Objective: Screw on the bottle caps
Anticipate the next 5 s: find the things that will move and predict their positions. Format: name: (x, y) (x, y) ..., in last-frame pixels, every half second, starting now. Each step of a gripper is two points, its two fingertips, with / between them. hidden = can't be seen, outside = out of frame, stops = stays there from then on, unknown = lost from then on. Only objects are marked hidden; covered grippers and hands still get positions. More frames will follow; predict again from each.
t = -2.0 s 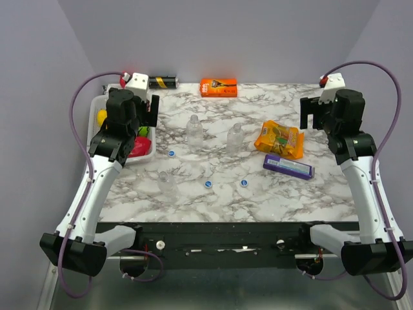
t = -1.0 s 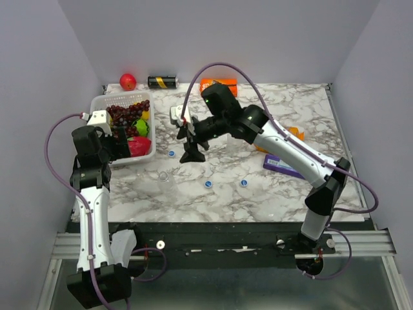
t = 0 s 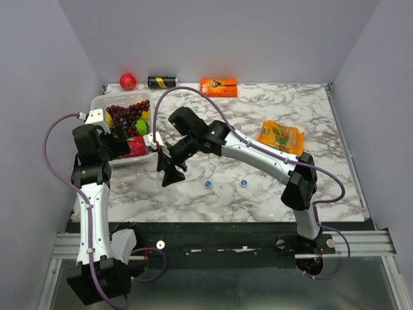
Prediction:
clear plastic bottle: (167, 185) (172, 169) (179, 149) (186, 129) (187, 141) (187, 141) (187, 142) (185, 143) (176, 146) stops
robot's left gripper: (102, 145)/(125, 140) (103, 144)/(126, 140) (130, 146)/(150, 151) (174, 149)/(185, 167) (176, 139)/(187, 159) (184, 139)/(193, 157) (190, 143)/(196, 158) (185, 149)/(193, 162) (172, 150)/(183, 162) (169, 153)/(181, 164) (169, 153)/(180, 164)
robot's right gripper: (162, 186)/(157, 172) (159, 183)/(158, 174) (163, 165)/(162, 159) (179, 115)/(180, 108) (182, 128)/(181, 121) (181, 131)/(179, 125) (181, 131)/(179, 124) (209, 124)/(211, 103) (240, 176)/(239, 156) (245, 184)/(241, 173) (247, 189)/(242, 177)

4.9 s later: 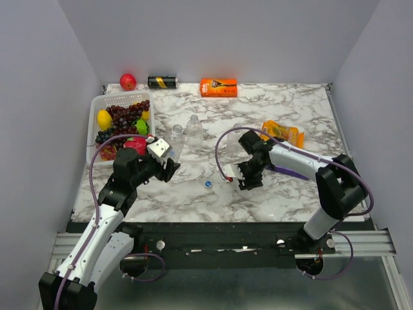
clear plastic bottle: (174, 144) (174, 144) (175, 144) (191, 168) (199, 173) (201, 171) (202, 171) (202, 171) (199, 166) (196, 159) (193, 151)
blue and white bottle cap: hidden hidden hidden (233, 147) (219, 159) hidden hidden hidden (210, 152) hidden hidden
robot's left gripper: (169, 153)/(180, 163) (169, 153)/(180, 163) (170, 153)/(181, 163) (185, 167)/(191, 181) (195, 170)/(200, 186) (198, 169)/(202, 185) (200, 169)/(204, 185) (199, 169)/(203, 184) (196, 165)/(202, 180) (179, 151)/(191, 162) (173, 152)/(185, 161)
robot's right gripper: (248, 189)/(242, 178) (246, 188)/(241, 179) (243, 186)/(241, 180) (236, 149)/(235, 141) (220, 162)/(217, 155) (220, 167)/(216, 160) (218, 168)/(214, 161) (215, 167)/(211, 160) (212, 162)/(209, 155) (199, 143)/(199, 137) (194, 139)/(197, 134)

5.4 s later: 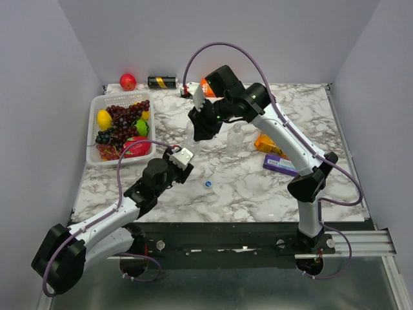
clear plastic bottle: (190, 145) (193, 148) (199, 153) (206, 160) (211, 166) (212, 167) (212, 167) (212, 167) (209, 163) (206, 157) (201, 148)
robot's left gripper: (179, 155)/(191, 164) (184, 154)/(196, 165) (192, 158)/(202, 169) (203, 164)/(209, 178) (205, 167)/(209, 182) (204, 168)/(208, 183) (205, 168)/(208, 183) (205, 168)/(208, 183) (205, 166)/(208, 181) (198, 161)/(205, 175) (192, 152)/(203, 163)
robot's right gripper: (194, 139)/(198, 133) (195, 144)/(199, 136) (192, 145)/(198, 123) (227, 162)/(219, 137) (231, 164)/(219, 147) (227, 162)/(216, 149) (232, 164)/(221, 151) (232, 166)/(220, 153) (229, 163)/(222, 156) (222, 154)/(218, 147) (209, 139)/(208, 133)

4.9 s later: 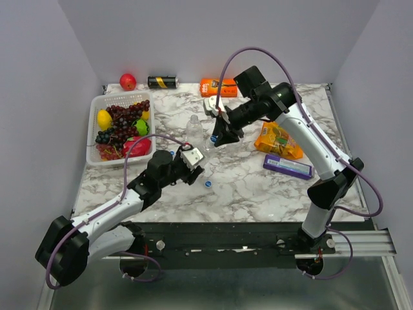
clear plastic bottle: (203, 153) (198, 143) (196, 138) (197, 137) (201, 142) (209, 153) (212, 161) stops
blue and white bottle cap: (214, 139) (205, 127) (201, 121) (201, 120) (207, 126) (219, 140) (226, 152) stops
robot's left gripper: (194, 155)/(204, 168) (187, 148)/(199, 157) (186, 147)/(199, 155) (189, 144)/(202, 152) (193, 144)/(205, 153) (204, 159)/(211, 173) (206, 162)/(210, 177) (205, 162)/(209, 177) (205, 162)/(209, 177) (205, 160)/(210, 174) (205, 159)/(210, 173)
robot's right gripper: (214, 145)/(212, 139) (203, 131)/(204, 125) (201, 129)/(203, 123) (201, 138)/(205, 129) (219, 150)/(223, 138) (234, 154)/(228, 133) (236, 164)/(223, 148) (230, 157)/(220, 146) (231, 157)/(221, 147) (229, 157)/(220, 146) (227, 157)/(219, 145)

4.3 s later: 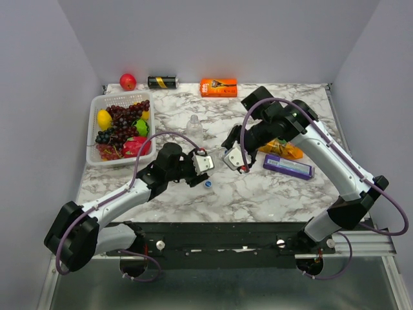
clear plastic bottle: (213, 160) (213, 160) (213, 159) (214, 158) (214, 159) (210, 155) (200, 140) (199, 132) (213, 157) (214, 161) (209, 147)
blue and white bottle cap: (226, 152) (227, 152) (227, 152) (227, 151) hidden hidden (209, 126) (207, 119) (226, 150) (230, 158) hidden
robot's left gripper: (205, 161)/(209, 176) (205, 159)/(210, 174) (205, 158)/(211, 172) (206, 160)/(211, 174) (206, 161)/(211, 175) (202, 159)/(208, 173) (181, 145)/(193, 155) (178, 137)/(191, 146) (200, 158)/(206, 173) (206, 161)/(209, 176) (197, 153)/(204, 167)
robot's right gripper: (231, 157)/(222, 147) (227, 156)/(218, 144) (233, 161)/(224, 149) (234, 161)/(224, 149) (232, 159)/(224, 151) (225, 153)/(221, 146) (207, 131)/(208, 126) (211, 124)/(216, 115) (237, 163)/(231, 142) (232, 163)/(224, 150) (220, 145)/(219, 138)

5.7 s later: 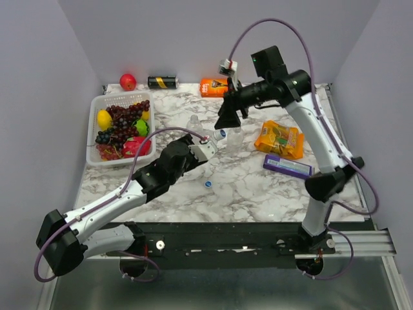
clear plastic bottle: (208, 143) (211, 156) (214, 160) (203, 142) (199, 132) (208, 143) (212, 154) (211, 148) (211, 142) (210, 136) (207, 132)
blue and white bottle cap: (221, 134) (226, 151) (229, 158) (223, 144) hidden (226, 139) (227, 143) (225, 133) (223, 128) hidden (214, 109)
robot's left gripper: (185, 140)/(194, 153) (199, 157)/(202, 173) (202, 159)/(204, 175) (178, 136)/(190, 148) (168, 124)/(174, 134) (187, 143)/(194, 158) (199, 160)/(205, 176) (201, 154)/(209, 169) (203, 152)/(212, 165) (202, 145)/(212, 157) (199, 140)/(214, 156)
robot's right gripper: (215, 127)/(218, 115) (236, 165)/(229, 145) (229, 161)/(225, 155) (209, 123)/(211, 120) (213, 128)/(215, 128) (234, 130)/(234, 114) (228, 149)/(225, 130) (220, 140)/(219, 130) (214, 124)/(216, 119) (210, 118)/(215, 112) (214, 109)/(216, 105)

